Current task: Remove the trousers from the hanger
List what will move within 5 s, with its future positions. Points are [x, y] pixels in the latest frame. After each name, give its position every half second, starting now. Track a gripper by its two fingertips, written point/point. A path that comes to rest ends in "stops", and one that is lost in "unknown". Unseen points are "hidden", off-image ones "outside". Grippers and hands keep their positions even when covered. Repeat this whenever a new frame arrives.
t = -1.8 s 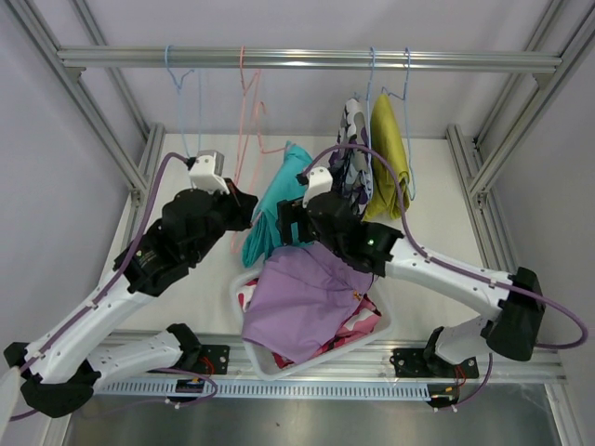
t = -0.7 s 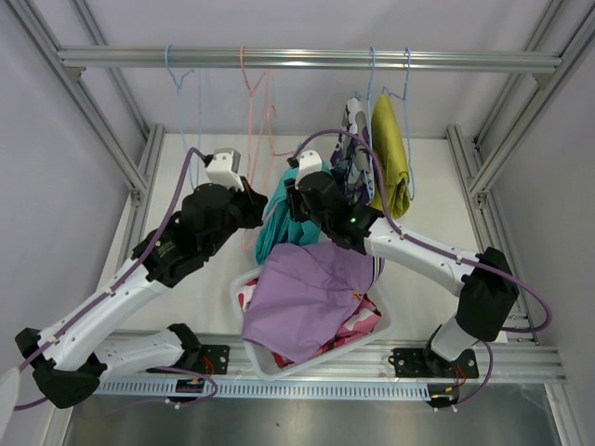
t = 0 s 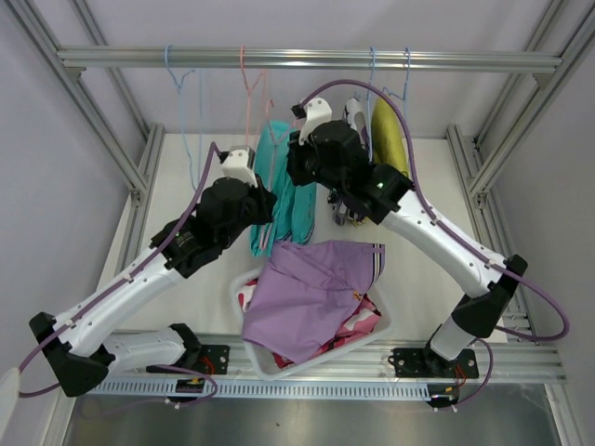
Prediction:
teal trousers: [284, 190] [316, 177] [339, 182] [360, 187] [364, 195] [342, 212] [345, 212] [348, 212] [369, 202] [393, 200] [412, 200]
pink wire hanger: [273, 172] [292, 153] [308, 148] [322, 146] [323, 163] [322, 188] stops
blue wire hanger: [368, 121] [370, 121] [372, 121] [374, 121] stops
robot's left gripper: [274, 197]/[274, 197] [284, 196]/[284, 196] [303, 194]/[303, 194] [311, 189]/[311, 189] [308, 210]/[308, 210] [310, 223]/[310, 223] [303, 219]/[303, 219] [297, 214]/[297, 214] stops
robot's right gripper: [285, 162]/[285, 162] [318, 147]/[318, 147] [355, 156]/[355, 156] [391, 164]/[391, 164] [402, 185]/[402, 185] [360, 190]/[360, 190] [377, 207]/[377, 207] [384, 224]/[384, 224] [409, 194]/[409, 194] [444, 179]/[444, 179] [469, 173]/[469, 173]

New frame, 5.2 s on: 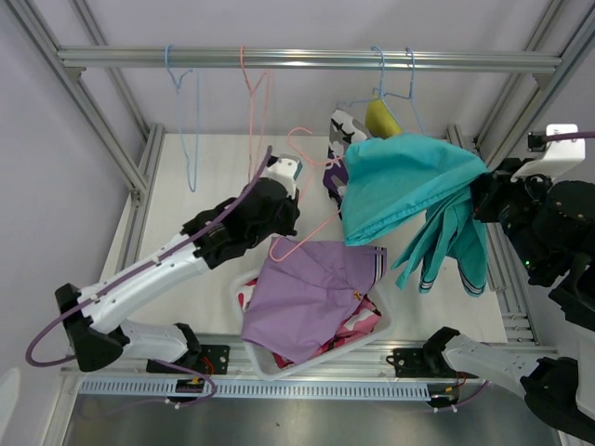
teal trousers: [418, 200] [455, 206] [418, 232] [380, 257] [342, 283] [328, 286] [317, 288] stops
pink wire hanger: [316, 191] [322, 190] [309, 179] [295, 168] [282, 156] [276, 151] [279, 152] [282, 155] [284, 157] stops
robot's left gripper: [297, 212]/[297, 212] [293, 217]/[293, 217] [277, 202]/[277, 202] [261, 193]/[261, 193] [255, 192]/[255, 192] [246, 189]/[246, 189] [248, 190]/[248, 190] [252, 191]/[252, 191] [255, 192]/[255, 192] [257, 192]/[257, 192] [260, 194]/[260, 194]
robot's right gripper: [478, 173]/[478, 173] [502, 166]/[502, 166] [446, 202]/[446, 202] [385, 214]/[385, 214] [308, 254]/[308, 254] [282, 305]/[282, 305] [263, 325]/[269, 320] [286, 300]/[292, 296] [318, 297]/[318, 297] [325, 299]/[325, 299] [318, 274]/[318, 274]

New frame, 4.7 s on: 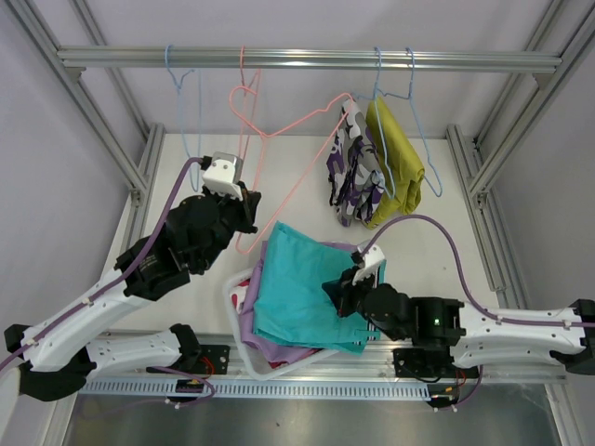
pink wire hanger: [287, 159] [288, 160] [292, 163] [300, 168] [301, 172] [297, 184] [309, 179] [316, 177] [304, 172] [297, 169] [295, 158]
robot's left gripper: [258, 193]/[258, 193] [260, 194]/[260, 194] [262, 195]/[262, 195] [270, 199]/[270, 199] [274, 201]/[274, 201] [278, 204]/[278, 204] [303, 215]/[303, 215] [320, 237]/[320, 237] [306, 222]/[306, 222] [300, 216]/[300, 216] [305, 168]/[305, 168]
robot's right gripper: [324, 284]/[324, 284] [312, 273]/[312, 273] [304, 249]/[318, 244] [321, 196]/[336, 197] [319, 184]/[333, 186] [306, 187]/[320, 188] [300, 174]/[314, 176] [302, 168]/[315, 169] [299, 177]/[325, 178] [332, 193]/[358, 190] [358, 218]/[385, 215]

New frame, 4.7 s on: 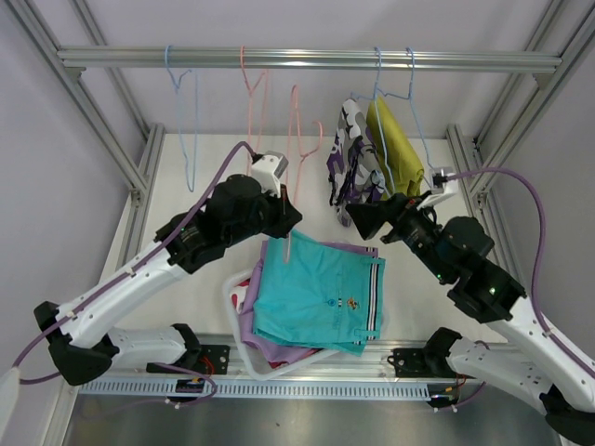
pink wire hanger: [297, 170] [294, 152] [291, 133] [292, 117] [305, 113] [294, 113] [300, 115] stops
purple camouflage trousers: [354, 163] [354, 163] [354, 163] [354, 163] [354, 163] [354, 163] [354, 163] [357, 163] [365, 165] [374, 167] [351, 174]
blue wire hanger: [375, 123] [375, 123] [375, 123] [375, 123] [375, 123] [375, 123] [375, 123] [375, 123] [378, 123] [382, 124] [359, 121]
robot's left gripper: [300, 215]/[300, 215] [309, 143]/[309, 143] [310, 142]/[310, 142] [292, 146]/[292, 146] [281, 171]/[295, 169] [273, 161]/[301, 166] [352, 157]/[384, 158] [378, 153]/[410, 153] [396, 144]/[399, 144] [388, 140]/[388, 140] [352, 127]/[352, 127]
robot's right gripper: [348, 204]/[373, 202] [357, 221]/[384, 218] [350, 224]/[381, 219] [349, 230]/[380, 225] [354, 236]/[383, 232] [382, 246]/[411, 243] [390, 252]/[419, 250] [391, 258]/[418, 253] stops

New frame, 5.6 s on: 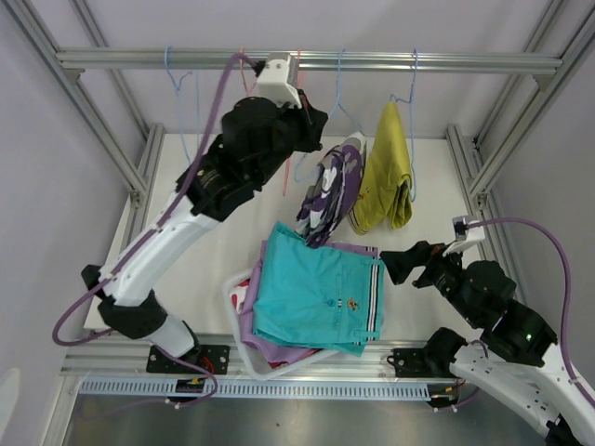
pink wire hanger: [294, 119] [296, 118] [293, 118] [299, 119] [295, 119] [299, 119] [297, 119] [298, 117] stops
purple camouflage trousers: [332, 190] [336, 172] [337, 167] [335, 167] [333, 166] [335, 170] [332, 172] [334, 159] [334, 155] [326, 166] [314, 184]
blue wire hanger: [332, 126] [334, 124] [339, 124] [344, 124] [344, 124] [345, 124] [343, 123] [343, 113] [343, 112] [323, 141] [297, 175]
robot's left gripper: [326, 115]/[326, 115] [255, 110]/[256, 110] [313, 142]/[349, 157] [329, 120]/[357, 126] [352, 146]/[373, 146] [370, 152]/[377, 142] [373, 145]/[374, 143] [372, 144]/[372, 144] [380, 127]/[380, 127] [348, 177]/[348, 177] [313, 214]/[313, 214]
robot's right gripper: [382, 252]/[411, 248] [369, 236]/[400, 232] [363, 239]/[394, 233] [362, 245]/[392, 238] [362, 247]/[393, 241] [365, 248]/[396, 242] [367, 250]/[398, 244] [369, 250]/[400, 244] [370, 250]/[400, 245] [369, 251]/[399, 245] [360, 248]/[391, 244]

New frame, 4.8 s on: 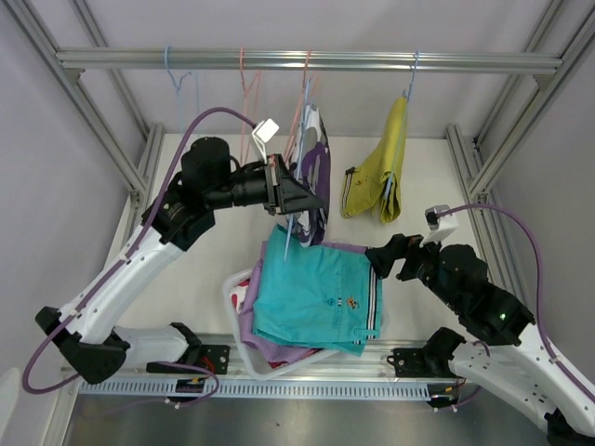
purple camouflage trousers: [310, 177] [320, 192] [320, 195] [318, 194] [314, 191] [304, 188] [300, 188] [298, 185] [300, 186] [307, 189] [321, 191]
blue wire hanger: [298, 168] [296, 184] [293, 185] [290, 183] [288, 182] [283, 179] [278, 177] [275, 173] [280, 177] [288, 180] [296, 180]
robot's left gripper: [323, 202]/[323, 202] [309, 213]/[309, 213] [300, 205]/[300, 205] [299, 202]/[299, 202] [299, 201]/[299, 201] [297, 200]/[297, 200] [293, 197]/[293, 197] [290, 194]/[290, 194] [296, 199]/[296, 199] [299, 201]/[299, 201] [301, 202]/[301, 202]
robot's right gripper: [367, 250]/[397, 245] [352, 246]/[383, 242] [329, 239]/[359, 229] [296, 236]/[328, 219] [296, 216]/[328, 202] [291, 210]/[320, 194] [280, 213]/[307, 196] [282, 206]/[298, 196] [287, 196]/[292, 194] [300, 195]/[303, 193] [322, 196]/[324, 194]

